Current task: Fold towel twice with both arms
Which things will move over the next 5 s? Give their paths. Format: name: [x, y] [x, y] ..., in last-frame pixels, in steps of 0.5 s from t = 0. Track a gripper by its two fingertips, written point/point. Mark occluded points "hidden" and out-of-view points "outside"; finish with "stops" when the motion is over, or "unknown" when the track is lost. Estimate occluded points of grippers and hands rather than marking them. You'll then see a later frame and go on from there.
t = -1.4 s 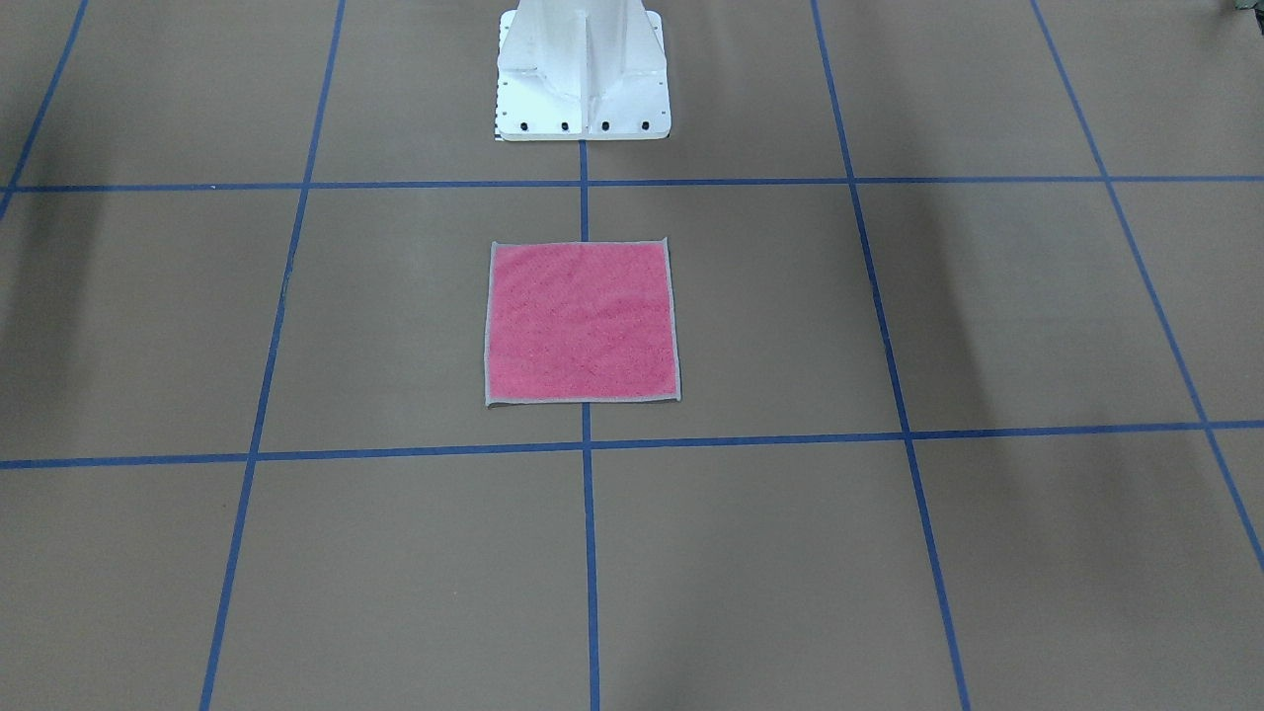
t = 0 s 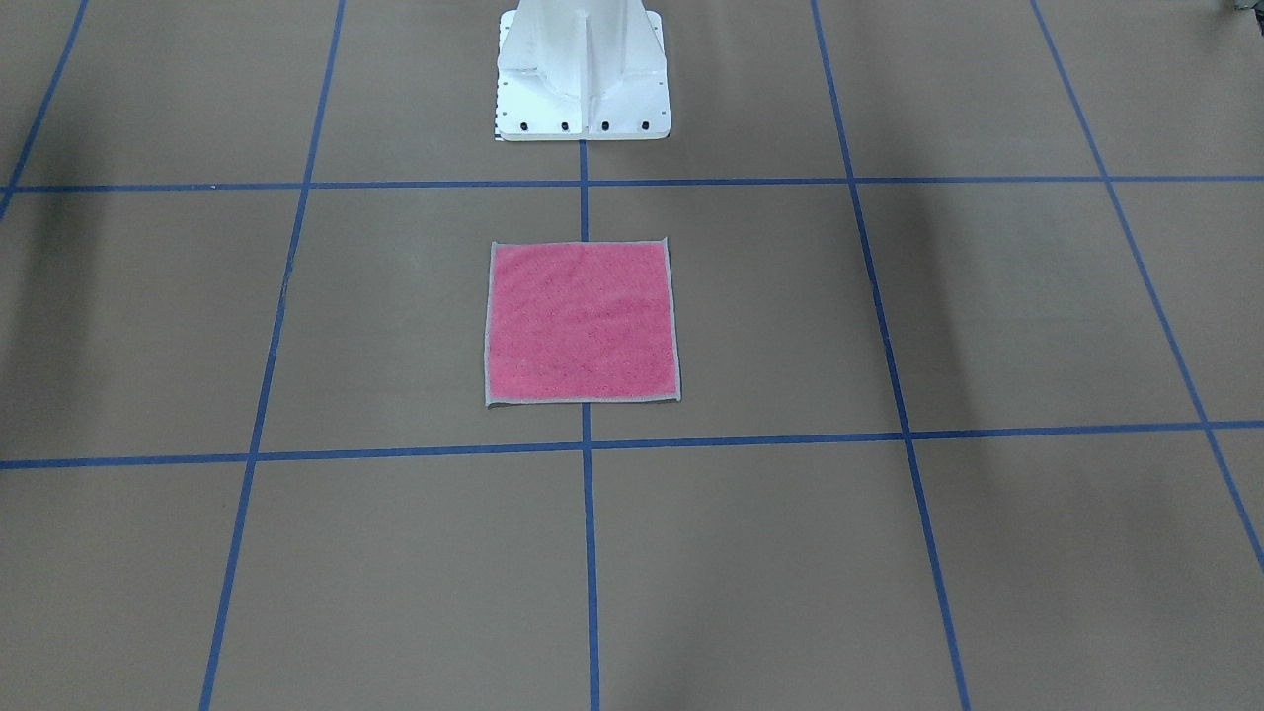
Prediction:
robot's left gripper: outside outside outside [1178, 371]/[1105, 341] [980, 335]/[918, 314] [821, 291]/[765, 275] [741, 261]/[690, 249] [709, 243]/[661, 238] [679, 240]/[640, 242] [677, 247]/[642, 250] [664, 247]/[646, 249]
robot's right gripper: outside outside outside outside [102, 327]/[33, 335] [260, 290]/[200, 293] [372, 259]/[320, 259] [414, 239]/[374, 234] [435, 229]/[399, 225] stops

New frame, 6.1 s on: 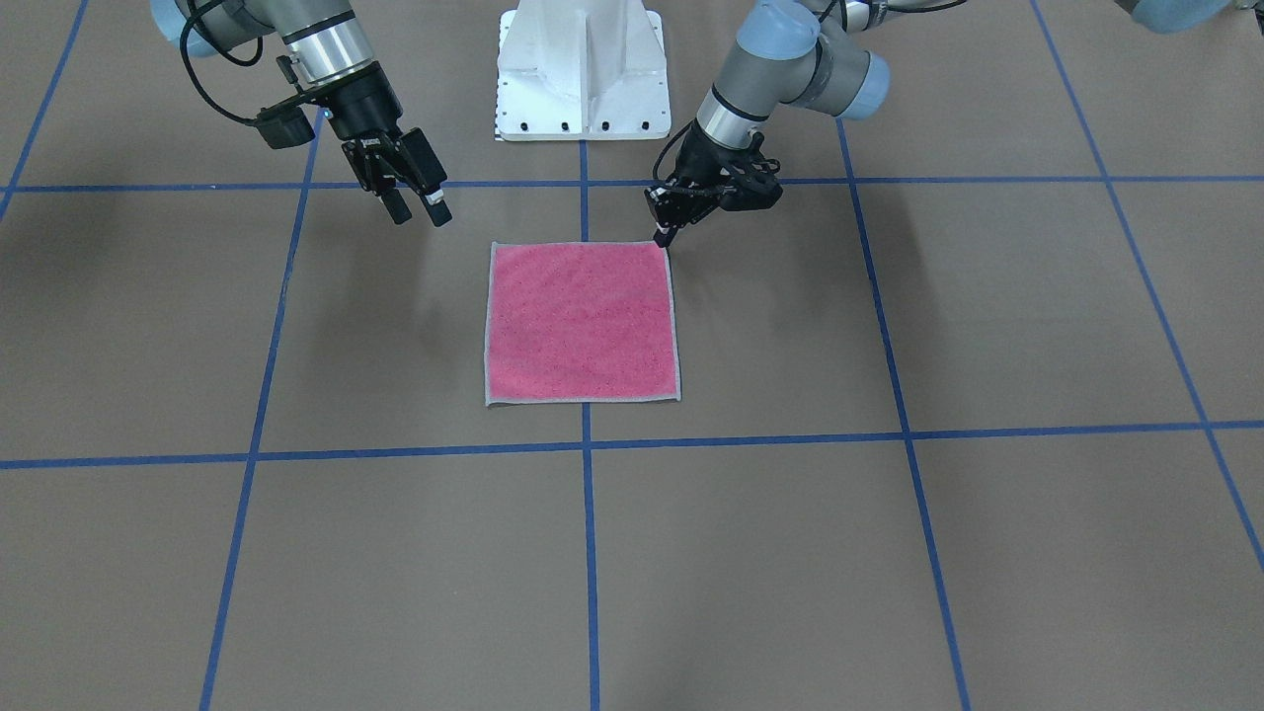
robot's right gripper: [444, 225]/[407, 222] [487, 229]/[445, 223] [524, 242]/[489, 232] [519, 248]/[487, 237] [512, 251]/[489, 243] [510, 253]/[482, 243] [509, 254]/[486, 245] stops

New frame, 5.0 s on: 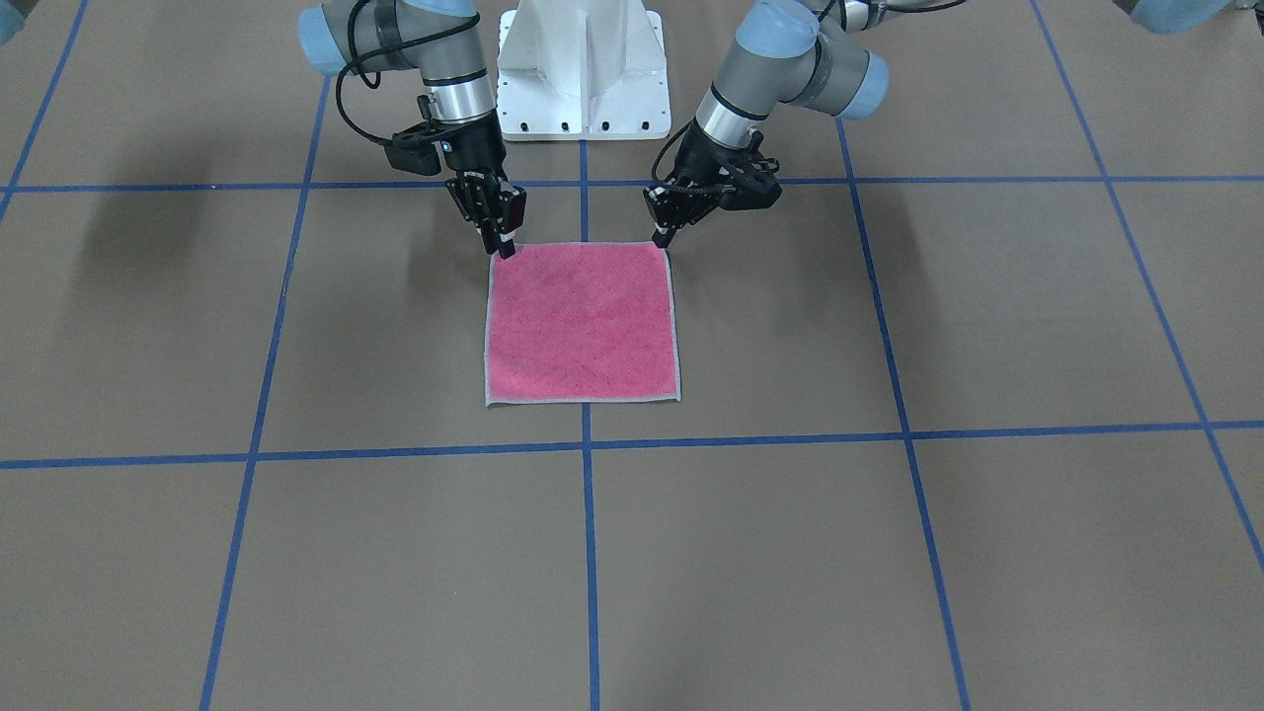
pink and grey towel: [583, 322] [583, 322] [582, 322] [580, 314] [579, 297] [579, 281] [579, 300] [579, 315] [578, 321] stops
robot's left gripper: [657, 248]/[657, 248] [657, 248]/[657, 248] [655, 246]/[655, 246] [650, 239]/[649, 239] [651, 212]/[651, 212] [671, 218]/[670, 218] [670, 256]/[670, 256] [668, 287]/[668, 287] [667, 302]/[667, 302] [667, 319]/[667, 319] [670, 327]/[669, 327]
robot's right gripper: [509, 257]/[494, 251] [503, 256]/[497, 254] [497, 256]/[497, 256] [498, 250]/[498, 250] [492, 205]/[492, 205] [491, 202]/[491, 202] [486, 249]/[486, 249] [489, 266]/[489, 266] [492, 273]/[492, 273] [490, 276]/[490, 276] [480, 291]/[480, 291]

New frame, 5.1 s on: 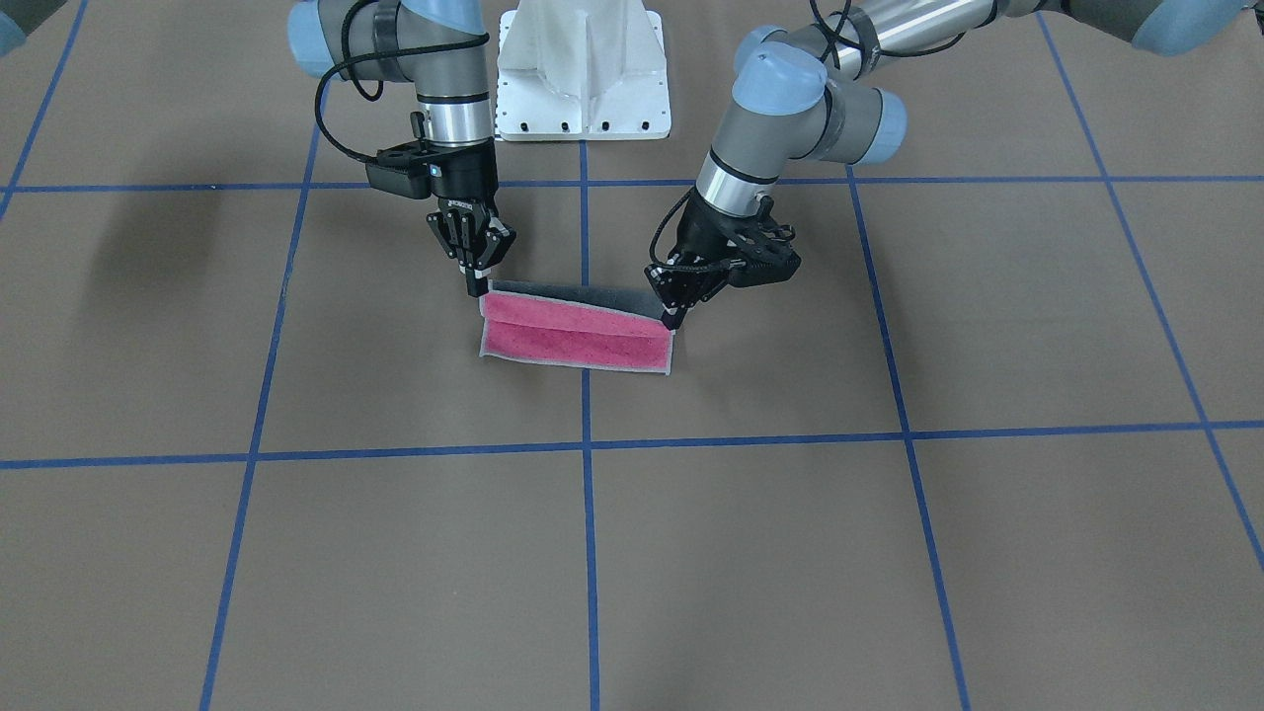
robot's left gripper: [668, 329]/[667, 329] [663, 345]/[663, 345] [668, 350]/[665, 351] [687, 344]/[647, 351] [702, 327]/[641, 327] [716, 313]/[656, 310] [738, 316]/[679, 309] [711, 301]/[657, 299] [683, 296]/[651, 298] stops
robot's right gripper: [478, 295]/[478, 295] [473, 302]/[473, 302] [480, 319]/[480, 318] [483, 337]/[457, 326] [468, 343]/[406, 325] [389, 354]/[310, 346] [324, 351]/[231, 367] [305, 355]/[210, 375] stops

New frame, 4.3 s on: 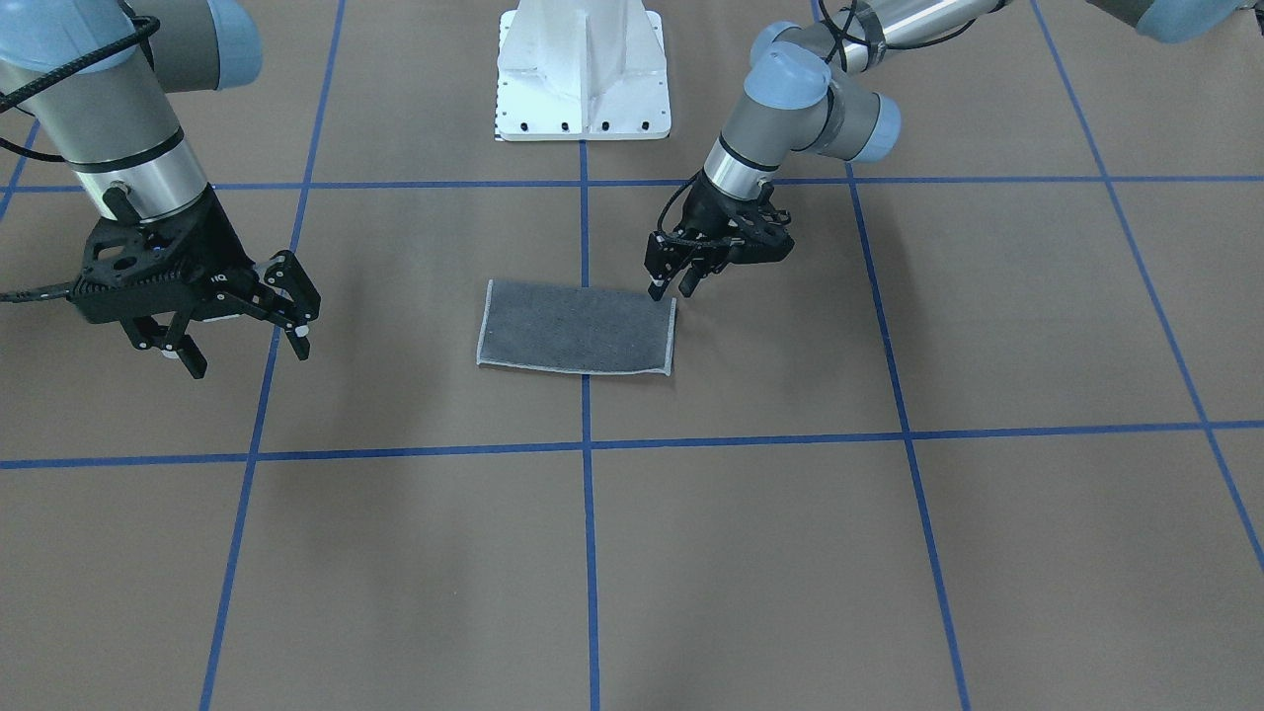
pink and grey towel: [577, 328] [577, 328] [577, 328] [577, 328] [577, 328] [577, 328] [577, 328] [582, 327] [596, 325] stops
robot's left gripper: [681, 297]/[652, 300] [682, 300]/[655, 304] [681, 304]/[656, 307] [681, 306]/[658, 310] [680, 310]/[662, 313] [676, 310]/[665, 312] [670, 310]/[668, 310] [669, 310]/[668, 310] [696, 306]/[695, 306] [690, 295]/[689, 295] [646, 301]/[645, 301]

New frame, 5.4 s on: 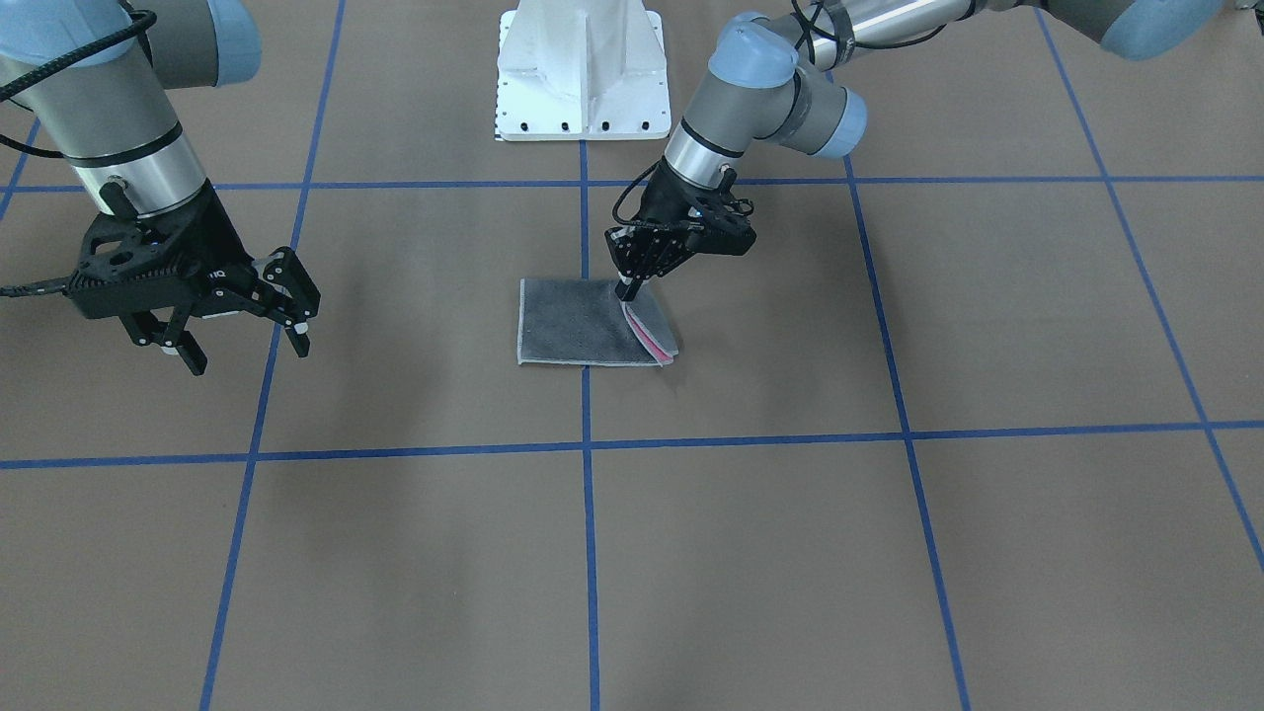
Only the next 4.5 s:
pink and grey towel: [596, 322] [587, 321] [577, 320] [568, 320] [560, 321] [555, 322] [551, 323] [547, 324] stops
robot's left gripper: [622, 300]/[621, 300] [592, 286]/[591, 286] [579, 281]/[577, 281] [554, 288]/[553, 288] [535, 294]/[533, 294] [521, 302]/[520, 301] [508, 302]/[507, 302] [504, 304]/[503, 304] [500, 305]/[499, 305] [483, 309]/[482, 309]

